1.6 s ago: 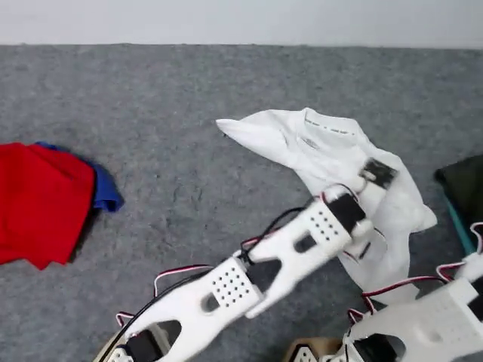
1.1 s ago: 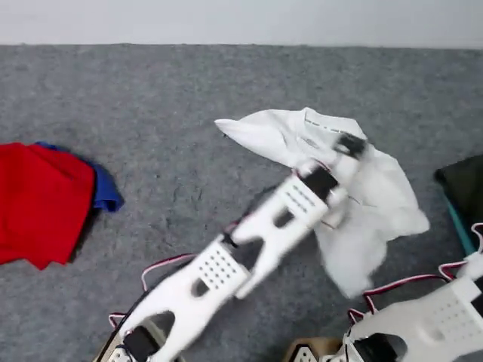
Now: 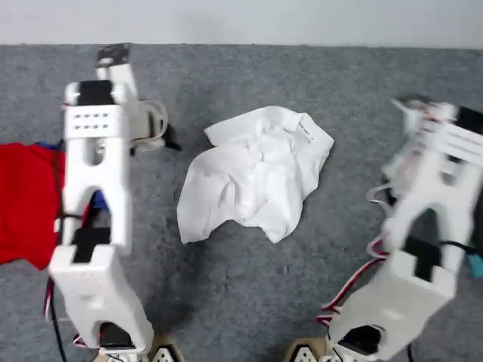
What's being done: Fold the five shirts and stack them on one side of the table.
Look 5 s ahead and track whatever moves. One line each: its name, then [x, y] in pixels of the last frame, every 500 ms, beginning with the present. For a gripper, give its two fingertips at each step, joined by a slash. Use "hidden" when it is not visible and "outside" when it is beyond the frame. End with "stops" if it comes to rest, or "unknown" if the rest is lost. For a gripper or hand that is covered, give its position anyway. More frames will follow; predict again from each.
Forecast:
white printed T-shirt: [254, 174] [254, 174] [254, 174] [256, 175] [273, 183] [315, 211] [317, 214] [317, 214] [309, 209] [296, 201] [283, 192]
left gripper: [181, 149]/[136, 155] [172, 170]/[127, 178] [163, 191]/[119, 201] [162, 210]/[118, 221] [202, 220]/[159, 228] [270, 236]/[232, 241] [330, 240]/[301, 235] [338, 232]/[325, 228] [298, 200]/[286, 204] [244, 161]/[221, 170] [190, 121]/[156, 136]
right gripper: [386, 200]/[411, 204] [350, 193]/[368, 195] [314, 185]/[325, 186] [295, 178]/[301, 178] [344, 187]/[350, 189] [385, 244]/[395, 247] [427, 241]/[450, 253] [449, 251]/[473, 265] [436, 252]/[461, 264] [413, 247]/[440, 259] [390, 242]/[419, 254]

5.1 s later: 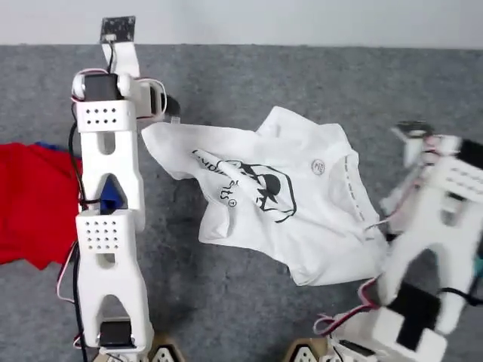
left gripper: [180, 113]/[143, 130] [191, 155]/[153, 166] [203, 196]/[164, 203] [216, 226]/[179, 224] [229, 248]/[199, 237] [232, 253]/[213, 243] [227, 242]/[218, 239] [217, 235]/[212, 234] [193, 258]/[188, 257] [165, 253]/[160, 253] [166, 198]/[161, 199]
right gripper: [385, 241]/[415, 253] [364, 248]/[390, 253] [344, 255]/[365, 253] [343, 259]/[359, 256] [356, 262]/[365, 260] [376, 258]/[382, 258] [389, 256]/[395, 257] [393, 258]/[398, 260] [394, 265]/[399, 268] [387, 262]/[392, 265] [361, 219]/[368, 220]

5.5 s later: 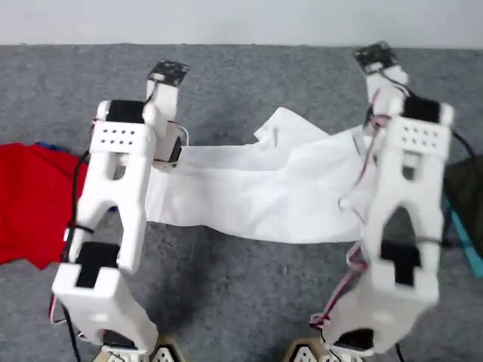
white printed T-shirt: [266, 185] [258, 180] [254, 176] [254, 176] [254, 176] [254, 177] [264, 186] [282, 197] [285, 198] stops
left gripper: [169, 168]/[164, 169] [160, 168]/[144, 167] [151, 149]/[122, 152] [146, 143]/[106, 152] [146, 183]/[107, 185] [148, 194]/[108, 190] [148, 194]/[108, 190] [172, 200]/[133, 193] [174, 222]/[143, 213] [186, 237]/[170, 226] [180, 235]/[174, 232]
right gripper: [365, 136]/[371, 136] [340, 127]/[359, 129] [331, 129]/[357, 131] [348, 170]/[374, 171] [352, 215]/[373, 213] [340, 213]/[352, 211] [361, 228]/[367, 228] [393, 227]/[406, 234] [398, 225]/[414, 234] [387, 240]/[395, 241] [386, 240]/[392, 241]

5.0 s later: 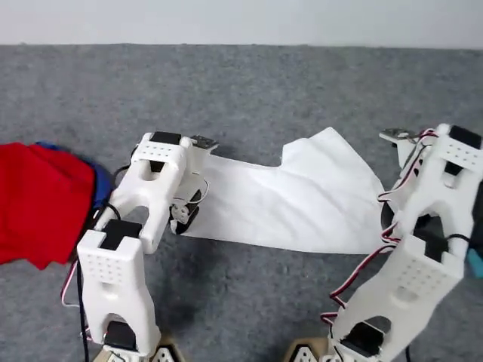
white printed T-shirt: [288, 200] [288, 206] [288, 211] [286, 222] [280, 233] [275, 238] stops
left gripper: [180, 235]/[174, 232] [174, 242]/[168, 239] [169, 250]/[162, 247] [161, 267]/[155, 264] [154, 273]/[136, 266] [142, 259]/[111, 252] [129, 246]/[96, 245] stops
right gripper: [386, 240]/[392, 241] [388, 250]/[394, 252] [389, 261]/[395, 263] [390, 274]/[396, 276] [392, 273]/[406, 278] [389, 254]/[413, 262] [351, 181]/[376, 184] [334, 167]/[356, 167] [332, 167]/[344, 167] [333, 164]/[340, 164] [334, 155]/[340, 155]

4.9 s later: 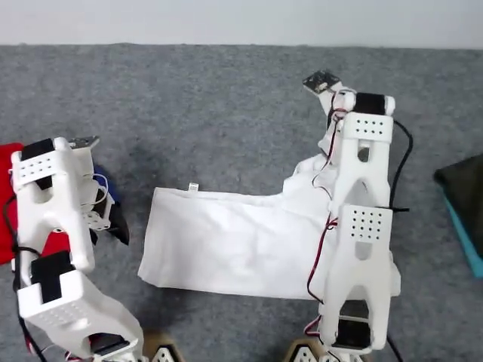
white printed T-shirt: [275, 236] [273, 240] [268, 246] [265, 248] [265, 248] [265, 247] [280, 248] [308, 250] [317, 248] stops
left gripper: [128, 244]/[95, 244] [128, 244]/[95, 244] [128, 245]/[95, 244] [139, 242]/[107, 239] [164, 235]/[128, 230] [165, 235]/[145, 230] [203, 235]/[197, 231] [300, 246]/[295, 244] [336, 251]/[326, 249] [296, 213]/[275, 207] [253, 190]/[223, 181]
right gripper: [334, 161]/[340, 161] [331, 193]/[337, 193] [328, 255]/[335, 255] [327, 282]/[343, 280] [338, 247]/[368, 253] [382, 235]/[412, 247] [429, 237]/[456, 252] [453, 241]/[477, 258] outside outside [355, 247]/[373, 252]

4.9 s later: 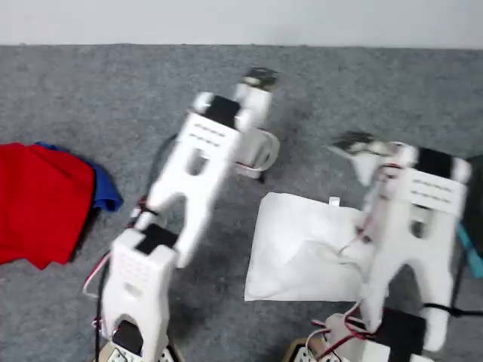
left gripper: [264, 183]/[234, 173] [208, 220]/[177, 209] [186, 236]/[154, 225] [186, 239]/[154, 228] [186, 239]/[154, 228] [186, 239]/[154, 228] [186, 239]/[154, 228] [186, 239]/[154, 228] [189, 242]/[160, 230] [195, 247]/[170, 234] [201, 252]/[181, 238]
right gripper: [362, 243]/[381, 249] [328, 263]/[338, 265] [312, 265]/[318, 265] [308, 255]/[315, 255] [308, 255]/[315, 255] [340, 282]/[346, 283] [359, 292]/[365, 293] [374, 284]/[383, 287] [374, 270]/[388, 274] [361, 258]/[379, 258] [348, 246]/[371, 243]

